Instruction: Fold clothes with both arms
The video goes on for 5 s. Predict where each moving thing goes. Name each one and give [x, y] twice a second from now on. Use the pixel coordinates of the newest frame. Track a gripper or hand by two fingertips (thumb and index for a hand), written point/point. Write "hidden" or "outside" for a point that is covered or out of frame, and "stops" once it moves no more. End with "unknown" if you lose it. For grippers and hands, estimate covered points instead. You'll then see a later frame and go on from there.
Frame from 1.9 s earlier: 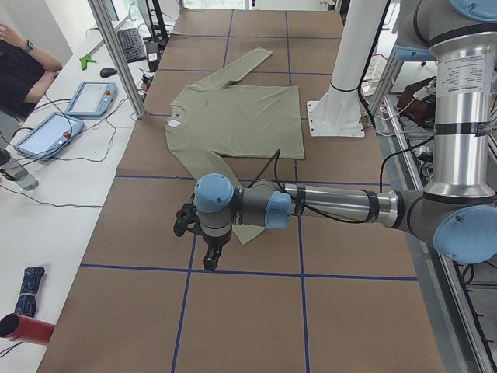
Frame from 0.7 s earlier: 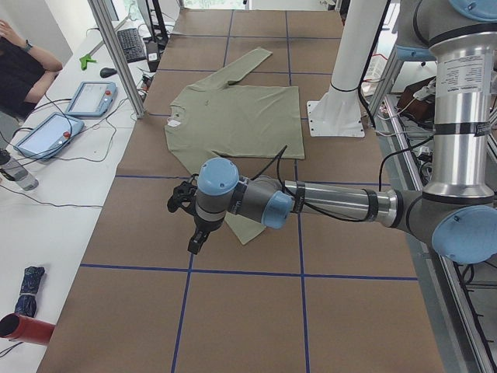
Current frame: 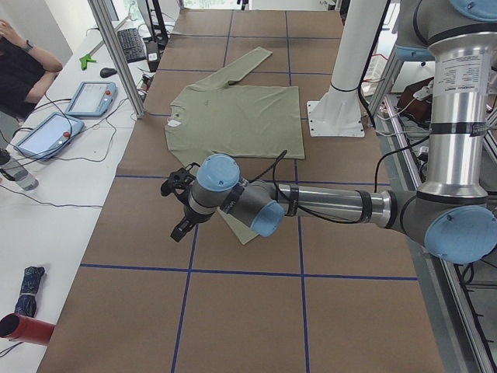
robot's right gripper: [243, 13]/[239, 7] [250, 32]/[250, 28] [258, 44]/[258, 40] [260, 49]/[259, 45] [260, 50]/[259, 46] [259, 51]/[259, 47] [259, 50]/[259, 49] [257, 49]/[257, 48] [252, 43]/[252, 43] [234, 44]/[234, 44] [211, 59]/[211, 58]

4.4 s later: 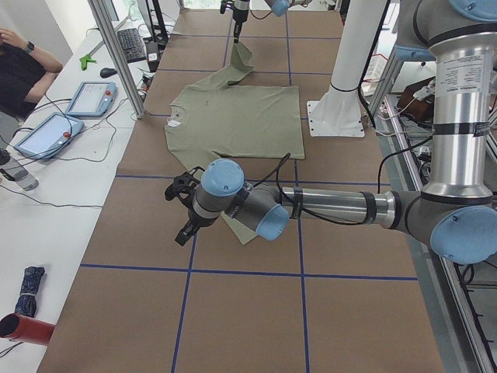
human hand with wristwatch: [2, 29]/[0, 33] [3, 27]/[0, 30] [5, 25]/[0, 28] [6, 23]/[0, 26] [8, 18]/[2, 21] [10, 14]/[3, 17] [9, 15]/[2, 18] [7, 19]/[0, 22] [5, 28]/[0, 34] [3, 26]/[0, 31] [3, 24]/[0, 29]
robot's left gripper: [184, 240]/[203, 219] [184, 241]/[203, 220] [184, 242]/[203, 221] [185, 243]/[204, 222] [185, 243]/[204, 222] [185, 243]/[204, 222] [183, 240]/[203, 219] [197, 238]/[215, 217] [225, 239]/[241, 220] [236, 237]/[252, 221] [249, 233]/[263, 219]
robot's right gripper: [236, 44]/[236, 44] [214, 56]/[214, 56] [204, 93]/[204, 92] [213, 116]/[213, 115] [211, 121]/[211, 121] [206, 126]/[208, 120] [198, 118]/[204, 106] [198, 83]/[202, 72] [205, 48]/[205, 39] [219, 29]/[217, 21] [222, 26]/[220, 18]

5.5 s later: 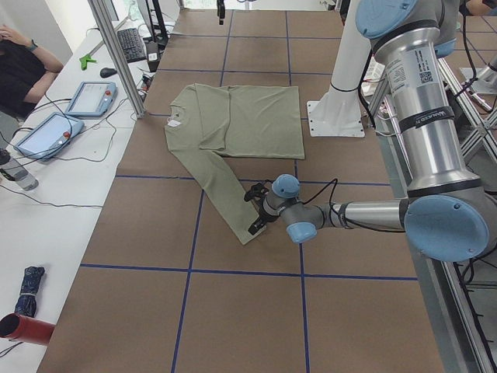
olive green long-sleeve shirt: [231, 134] [231, 134] [231, 134] [231, 131] [232, 127] [232, 124] [234, 121] stops
robot's left gripper: [252, 232]/[267, 219] [256, 230]/[263, 224] [257, 221]/[258, 220] [234, 193]/[234, 193] [200, 142]/[201, 141] [191, 94]/[191, 94] [211, 78]/[211, 77] [227, 80]/[228, 80] [233, 79]/[234, 79] [232, 81]/[238, 71] [217, 96]/[226, 84]
robot's right gripper: [222, 26]/[220, 18] [222, 26]/[220, 18] [223, 26]/[221, 18] [227, 25]/[225, 17] [228, 24]/[226, 16] [228, 24]/[227, 16] [228, 24]/[227, 16] [228, 24]/[227, 16] [228, 24]/[227, 16] [226, 25]/[224, 17] [221, 39]/[218, 32]

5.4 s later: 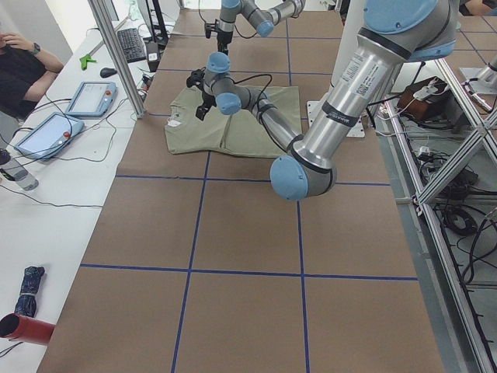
robot's left gripper: [202, 119]/[214, 107] [198, 130]/[212, 117] [199, 133]/[213, 121] [200, 134]/[214, 121] [200, 134]/[214, 122] [200, 134]/[214, 121] [200, 133]/[213, 120] [200, 133]/[214, 119] [202, 131]/[214, 117] [224, 132]/[231, 116] [256, 141]/[258, 123]
robot's right gripper: [222, 67]/[219, 58] [223, 96]/[222, 86] [227, 105]/[226, 95] [228, 106]/[227, 98] [227, 103]/[227, 102] [224, 96]/[224, 96] [223, 85]/[223, 85] [223, 83]/[222, 83] [225, 84]/[223, 76] [242, 77]/[242, 68] [264, 81]/[266, 75]

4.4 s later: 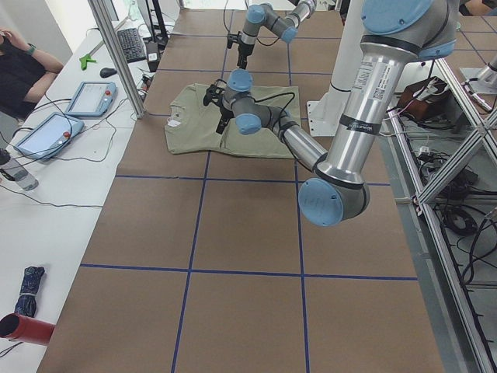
robot's left gripper: [220, 132]/[228, 116] [253, 139]/[255, 122] [285, 152]/[282, 138] [300, 159]/[297, 147] [303, 161]/[301, 150] [303, 160]/[301, 151] [303, 158]/[302, 151] [302, 152]/[302, 151] [301, 146]/[301, 146] stops
robot's right gripper: [240, 77]/[239, 68] [262, 80]/[264, 75] [282, 79]/[285, 75] [285, 80]/[288, 76] [285, 80]/[288, 76] [285, 80]/[289, 76] [286, 80]/[289, 76] [288, 82]/[291, 78] [291, 86]/[296, 82] [292, 88]/[296, 84] [292, 89]/[295, 86]

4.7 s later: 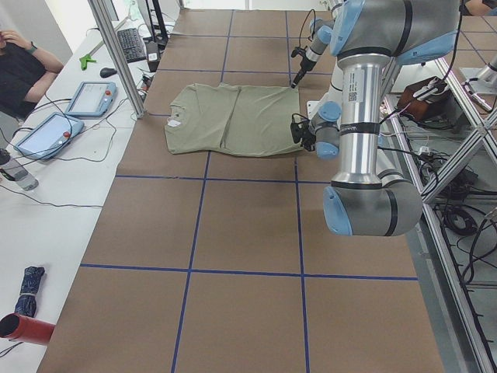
human hand with wristwatch: [5, 30]/[0, 33] [7, 30]/[2, 32] [8, 29]/[3, 31] [10, 28]/[4, 30] [7, 28]/[3, 30] [5, 27]/[1, 30] [3, 27]/[0, 30] [3, 27]/[0, 30] [3, 27]/[0, 30] [6, 30]/[3, 33] [16, 37]/[11, 40]
robot's left gripper: [302, 145]/[302, 145] [302, 145]/[302, 145] [302, 145]/[302, 145] [302, 139]/[302, 138] [314, 104]/[314, 103] [307, 90]/[307, 89] [264, 107]/[264, 107] [230, 114]/[230, 113] [207, 132]/[207, 132] [203, 145]/[203, 145] [206, 146]/[206, 145]
robot's right gripper: [292, 89]/[296, 85] [293, 90]/[295, 86] [294, 89]/[294, 89] [293, 82]/[293, 82] [301, 57]/[301, 57] [296, 47]/[296, 47] [263, 59]/[263, 59] [240, 60]/[240, 60] [219, 68]/[219, 68] [210, 75]/[210, 75] [209, 76]/[209, 76]

